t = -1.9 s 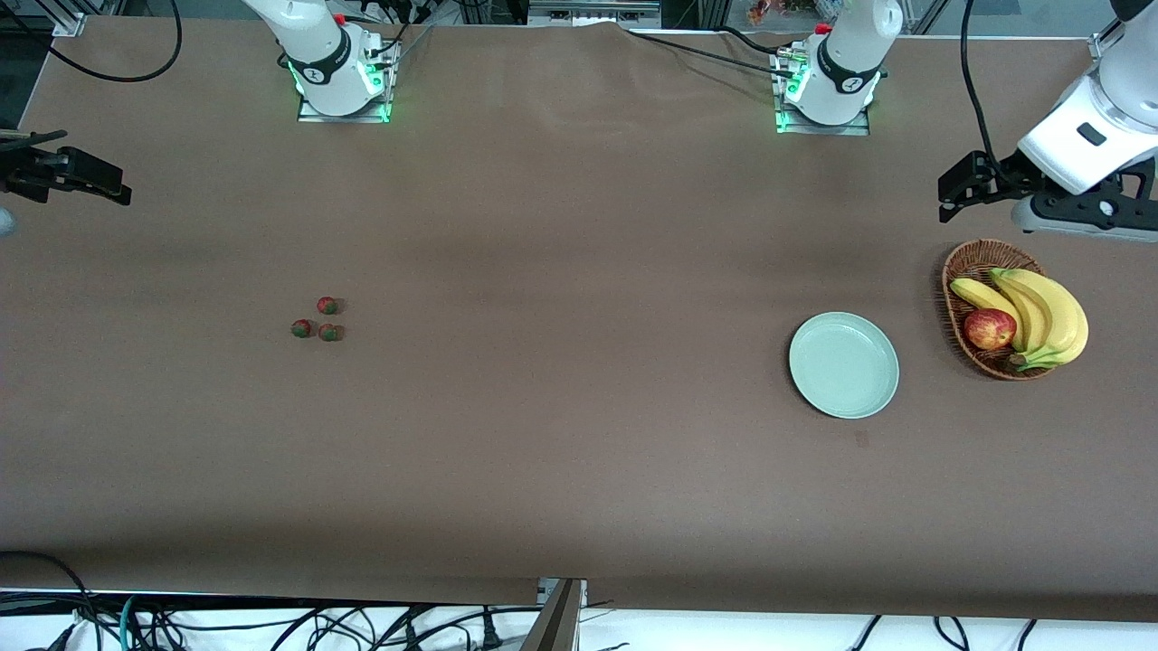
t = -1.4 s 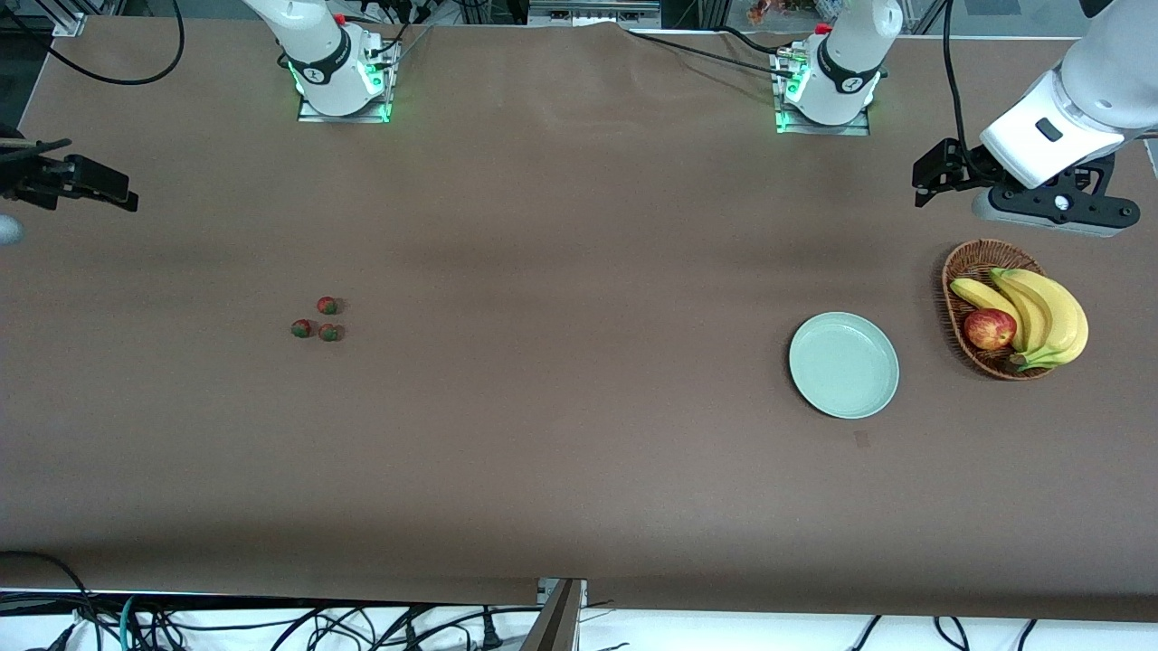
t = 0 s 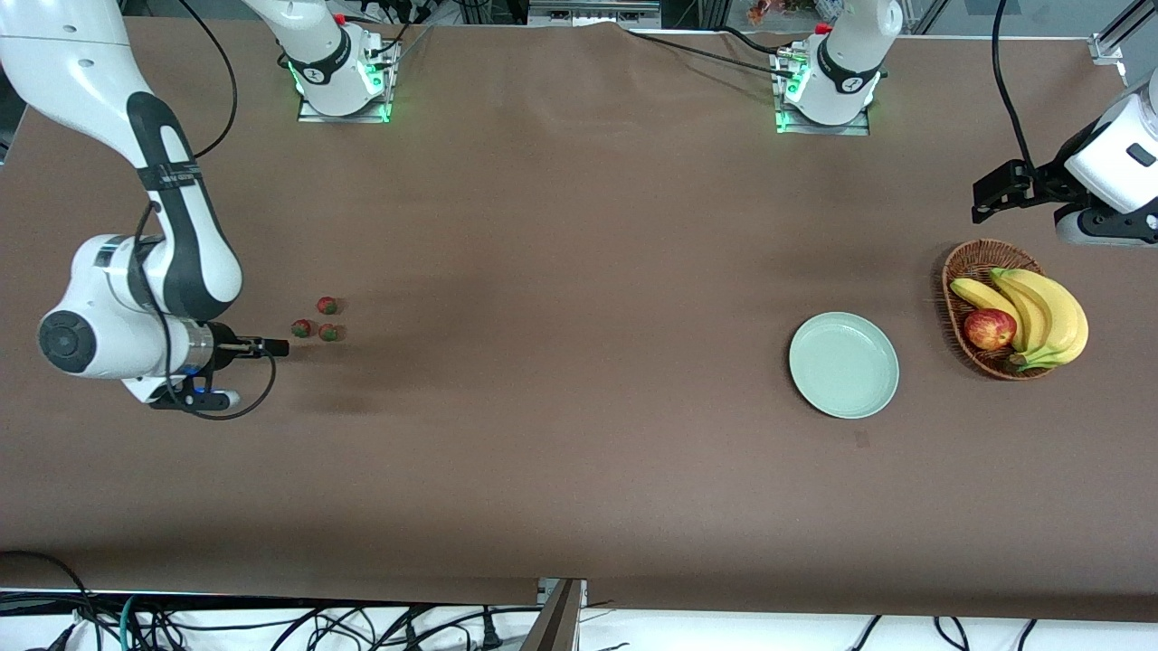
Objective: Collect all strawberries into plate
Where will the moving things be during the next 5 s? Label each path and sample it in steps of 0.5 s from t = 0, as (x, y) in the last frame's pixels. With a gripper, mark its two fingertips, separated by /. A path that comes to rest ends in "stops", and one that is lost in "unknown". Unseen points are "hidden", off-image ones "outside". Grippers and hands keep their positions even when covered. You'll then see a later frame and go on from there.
red strawberry with green top: (302, 329) (302, 329) (302, 329) (302, 329) hidden hidden hidden hidden hidden (637, 315) (637, 315)
robot's left gripper: (976, 216)/(1052, 219) (969, 214)/(1045, 219) (963, 216)/(1038, 221) (963, 216)/(1038, 221) (963, 216)/(1038, 221) (966, 216)/(1041, 221) (965, 221)/(1039, 226) (956, 244)/(1028, 249) (881, 275)/(941, 285) (769, 296)/(825, 302) (656, 311)/(706, 305)
robot's right gripper: (236, 348)/(283, 349) (259, 333)/(304, 334) (269, 331)/(311, 331) (287, 331)/(301, 331) (270, 343)/(286, 343) (405, 345)/(421, 349) (585, 328)/(599, 333) (626, 314)/(648, 321) (543, 342)/(590, 356) (384, 359)/(434, 366) (285, 358)/(336, 356)

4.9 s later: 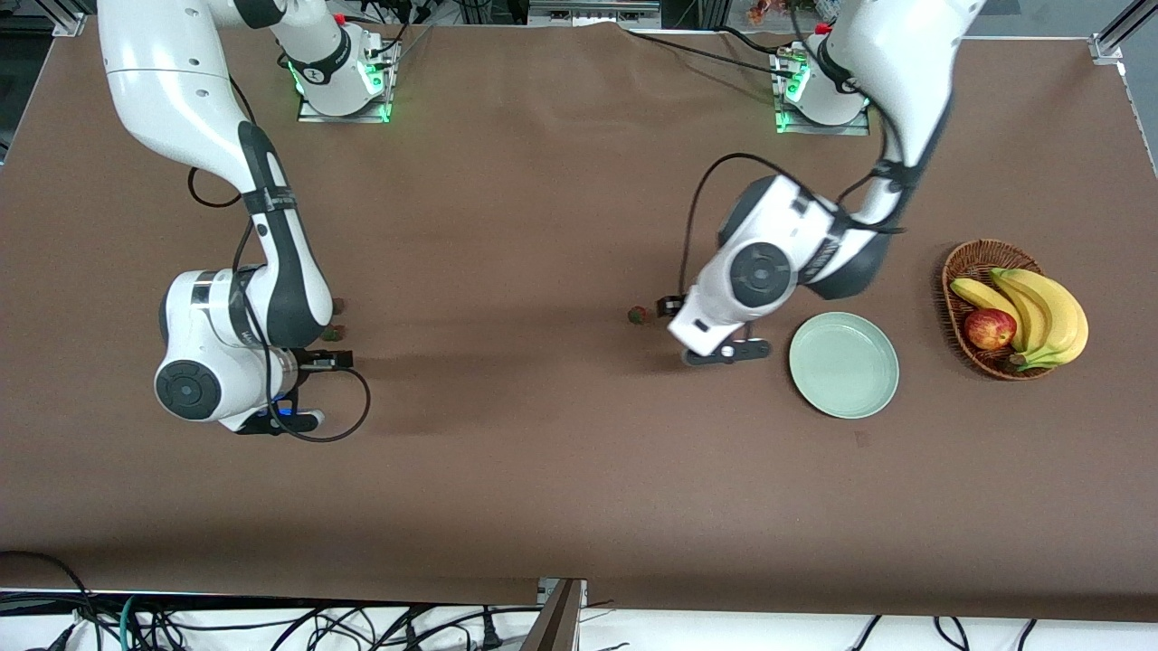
red strawberry with green top: (637, 315) hidden hidden hidden hidden hidden hidden hidden (825, 360) stops
red strawberry with green top: (331, 333) (331, 333) (331, 333) hidden hidden hidden hidden hidden (656, 324) stops
robot's left gripper: (676, 309)/(726, 304) (623, 312)/(667, 309) (621, 311)/(652, 310) (642, 319)/(658, 318) (754, 333)/(771, 340) (826, 345)/(838, 357) (823, 347)/(835, 364) (824, 317)/(854, 358) (795, 298)/(837, 327) (726, 294)/(775, 304) (646, 301)/(693, 303)
robot's right gripper: (292, 359)/(343, 357) (286, 354)/(334, 351) (290, 342)/(338, 339) (308, 334)/(330, 332) (334, 348)/(350, 347) (453, 352)/(469, 355) (590, 333)/(606, 337) (651, 313)/(666, 316) (619, 327)/(657, 336) (449, 341)/(501, 343) (316, 338)/(369, 329)

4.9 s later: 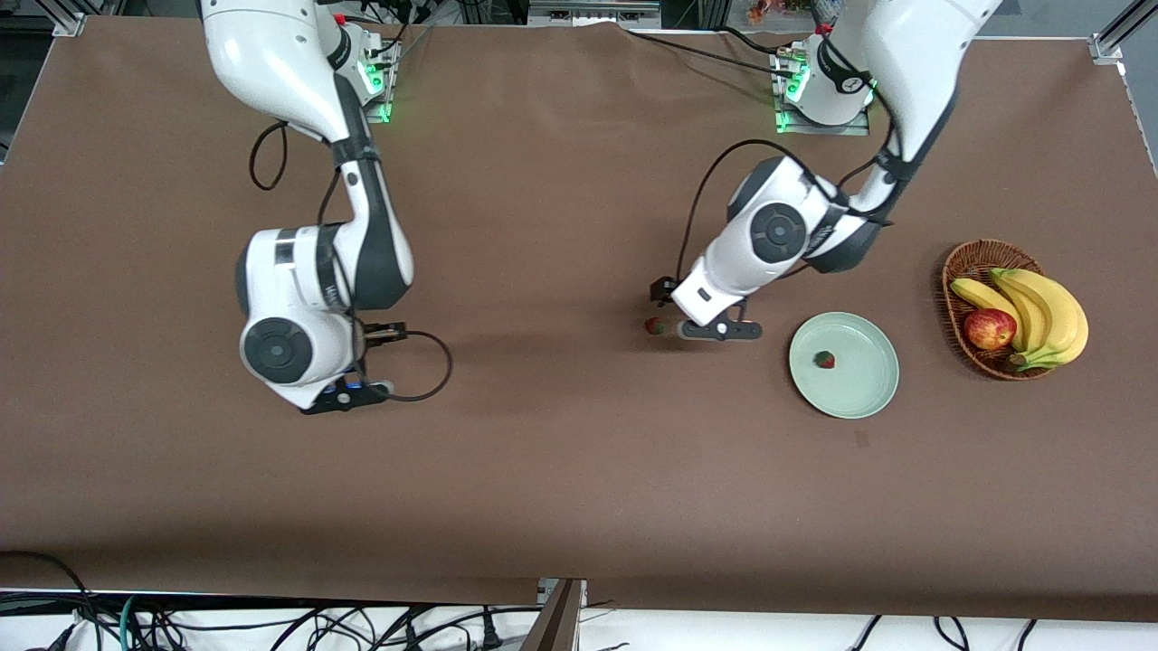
red strawberry with green top: (653, 325) hidden hidden hidden hidden hidden hidden (856, 382) (848, 382) stops
red strawberry with green top: hidden hidden hidden hidden hidden hidden hidden (664, 333) (679, 330) (689, 325) (689, 325)
robot's left gripper: (659, 301)/(707, 303) (633, 313)/(678, 317) (635, 321)/(679, 325) (648, 327)/(664, 328) (694, 337)/(711, 340) (790, 349)/(805, 358) (858, 354)/(872, 364) (853, 357)/(872, 372) (848, 343)/(890, 370) (772, 323)/(821, 334) (689, 321)/(736, 322)
robot's right gripper: (334, 341)/(388, 333) (290, 322)/(339, 316) (295, 304)/(341, 301) (316, 301)/(334, 300) (339, 329)/(356, 327) (464, 339)/(480, 340) (602, 333)/(618, 335) (653, 322)/(668, 324) (603, 335)/(649, 340) (473, 349)/(526, 349) (304, 341)/(363, 340)

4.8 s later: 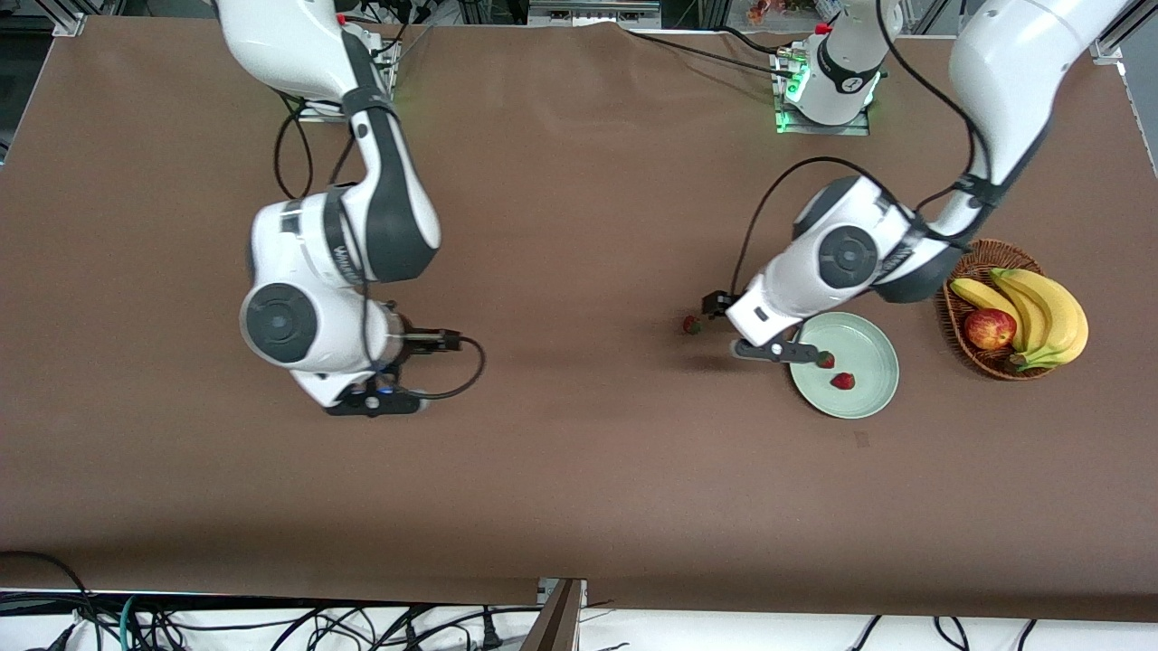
red strawberry with green top: (689, 325) hidden hidden hidden hidden hidden (846, 358) (862, 352) stops
robot's left gripper: (713, 314)/(762, 318) (674, 325)/(720, 324) (677, 324)/(703, 324) (720, 333)/(737, 334) (823, 338)/(842, 344) (863, 342)/(879, 351) (862, 336)/(906, 359) (940, 295)/(1012, 322) (973, 262)/(1054, 285) (960, 239)/(1039, 254) (957, 227)/(1034, 239)
robot's right gripper: (391, 347)/(447, 345) (216, 314)/(278, 315) (120, 225)/(190, 226) (47, 157)/(122, 162) (87, 153)/(161, 155) (85, 158)/(158, 161) stops

